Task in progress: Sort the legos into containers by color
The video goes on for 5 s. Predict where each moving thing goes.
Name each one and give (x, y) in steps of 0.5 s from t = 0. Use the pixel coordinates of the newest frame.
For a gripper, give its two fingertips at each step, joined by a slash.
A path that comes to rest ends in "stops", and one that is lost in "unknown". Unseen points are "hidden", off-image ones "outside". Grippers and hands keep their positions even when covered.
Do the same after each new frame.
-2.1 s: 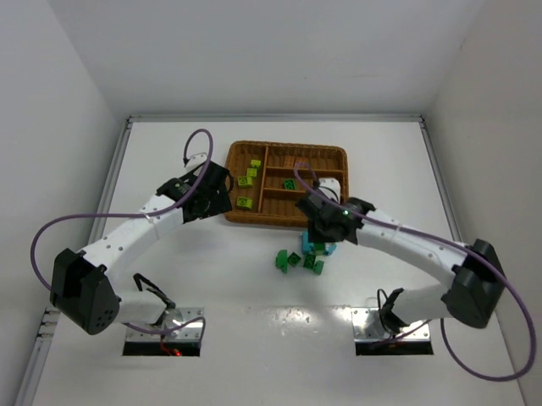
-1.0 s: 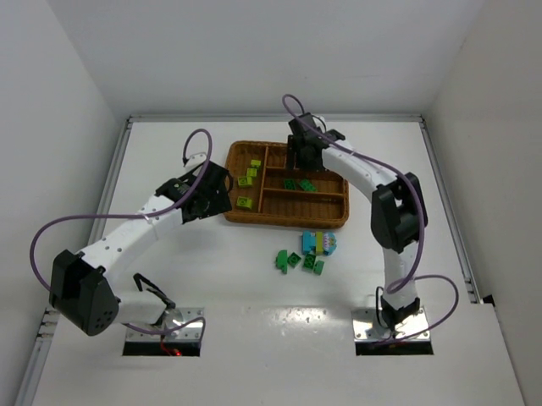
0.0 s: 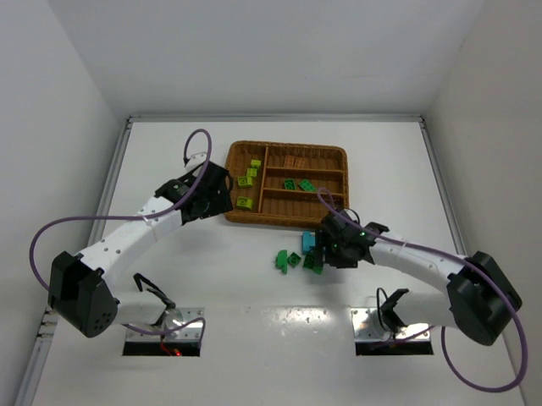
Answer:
small green brick: (318, 267) (324, 265) hidden hidden hidden (299, 184) stops
robot's right gripper: (315, 264)/(336, 265) (321, 264)/(336, 265) (326, 265)/(336, 265) (311, 208)/(321, 208) (295, 170)/(304, 170) (299, 178)/(315, 178) (313, 244)/(336, 243) (304, 258)/(325, 258) (307, 261)/(323, 261) stops

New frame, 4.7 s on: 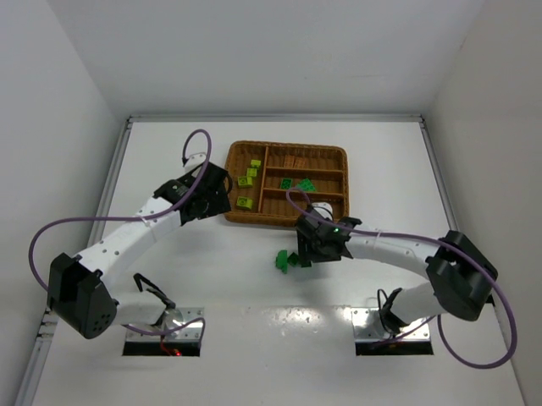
square green brick: (306, 261) (312, 266) (320, 267) (318, 270) (321, 273) (322, 272) (320, 273) hidden hidden (301, 179) (300, 179)
robot's right gripper: (303, 259)/(323, 257) (311, 264)/(328, 262) (320, 265)/(329, 263) (316, 268)/(334, 266) (319, 269)/(337, 266) (309, 271)/(334, 264) (314, 273)/(323, 269) (295, 209)/(304, 207) (296, 174)/(305, 174) (304, 186)/(319, 186) (279, 256)/(303, 251)

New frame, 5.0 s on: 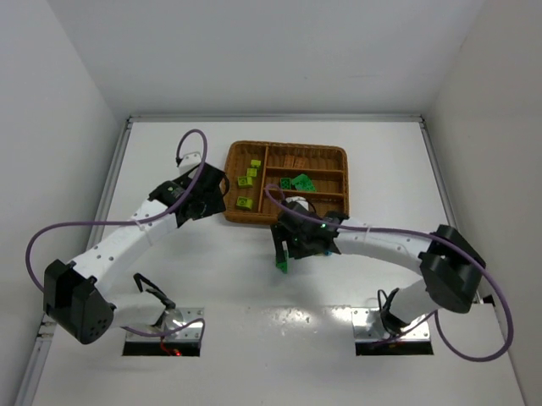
robot's right gripper: (279, 257)/(302, 252) (288, 256)/(301, 254) (289, 254)/(304, 252) (292, 256)/(303, 254) (293, 236)/(300, 236) (312, 183)/(318, 184) (309, 181)/(325, 184) (297, 208)/(316, 208) (278, 270)/(294, 261) (279, 267)/(289, 262) (283, 264)/(285, 263)

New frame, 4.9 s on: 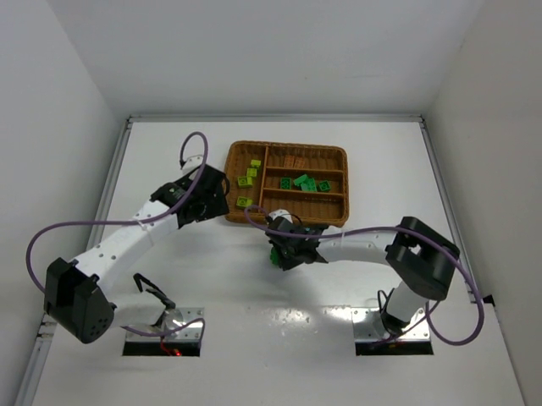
curved green brick: (278, 257) (289, 248) (291, 247) (291, 247) (290, 247) (290, 247) (290, 245) (295, 235) (307, 213) hidden (313, 185)
small green brick: (274, 259) (284, 250) (286, 250) (286, 250) (284, 252) (284, 252) (283, 251) (281, 245) (265, 224) (274, 183) (276, 178)
robot's left gripper: (196, 215)/(220, 209) (230, 235)/(253, 229) (260, 237)/(275, 235) (273, 248)/(286, 249) (280, 248)/(290, 249) (283, 247)/(288, 247) (283, 244)/(289, 244) (279, 239)/(285, 238) (259, 217)/(267, 215) (268, 176)/(277, 174) (272, 171)/(281, 169)
robot's right gripper: (282, 264)/(284, 263) (293, 258)/(295, 257) (294, 257)/(296, 257) (293, 259)/(295, 258) (290, 259)/(292, 258) (290, 259)/(292, 258) (291, 256)/(294, 256) (295, 246)/(297, 246) (307, 219)/(310, 219) (315, 189)/(317, 189) (311, 186)/(325, 187)

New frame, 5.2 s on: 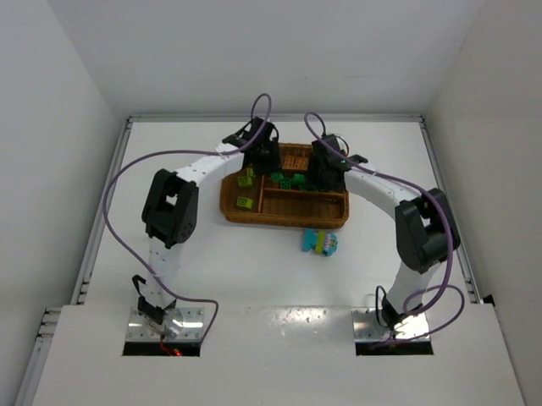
lime and teal printed brick stack: (326, 244) (326, 244) (326, 244) (324, 245) (313, 252) (312, 250) (312, 250) (313, 250) (315, 249) (317, 253) (319, 254)
robot's left gripper: (270, 172)/(282, 170) (265, 172)/(289, 170) (250, 201)/(276, 201) (244, 208)/(270, 207) (245, 208)/(271, 208) (244, 208)/(271, 208) (244, 208)/(271, 207) (245, 210)/(271, 208) (271, 230)/(291, 230) (285, 236)/(303, 235) (290, 228)/(307, 229)
robot's right gripper: (311, 184)/(328, 186) (325, 180)/(342, 183) (328, 244)/(351, 248) (314, 238)/(338, 239) (299, 267)/(320, 261) (303, 251)/(330, 245) (303, 254)/(324, 250) (306, 255)/(324, 251) (310, 255)/(327, 250) (311, 260)/(328, 254) (310, 260)/(327, 254)

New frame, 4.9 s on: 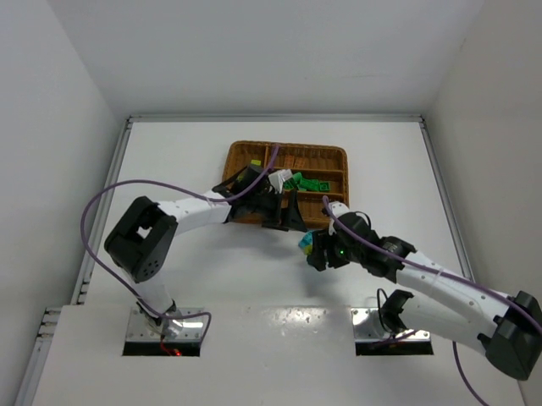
teal stepped brick: (307, 240) (307, 240) (307, 240) (307, 240) (307, 240) (305, 239) (305, 238) (292, 243) (282, 253) (274, 248) (254, 224)
lime and teal printed brick stack: (318, 254) (329, 257) (337, 260) stops
robot's left gripper: (289, 229)/(306, 230) (278, 228)/(297, 228) (261, 218)/(283, 218) (241, 205)/(265, 202) (239, 210)/(263, 207) (239, 211)/(263, 209) (240, 212)/(263, 210) (254, 224)/(272, 225) (267, 233)/(275, 240) (267, 233)/(269, 245) (216, 193)/(226, 195)
robot's right gripper: (310, 260)/(327, 254) (316, 263)/(335, 259) (321, 250)/(348, 250) (298, 238)/(321, 241) (296, 241)/(315, 244) (299, 235)/(314, 238) (304, 234)/(312, 236) (295, 242)/(303, 241) (286, 254)/(292, 251) (280, 252)/(285, 248) (254, 224)/(258, 222)

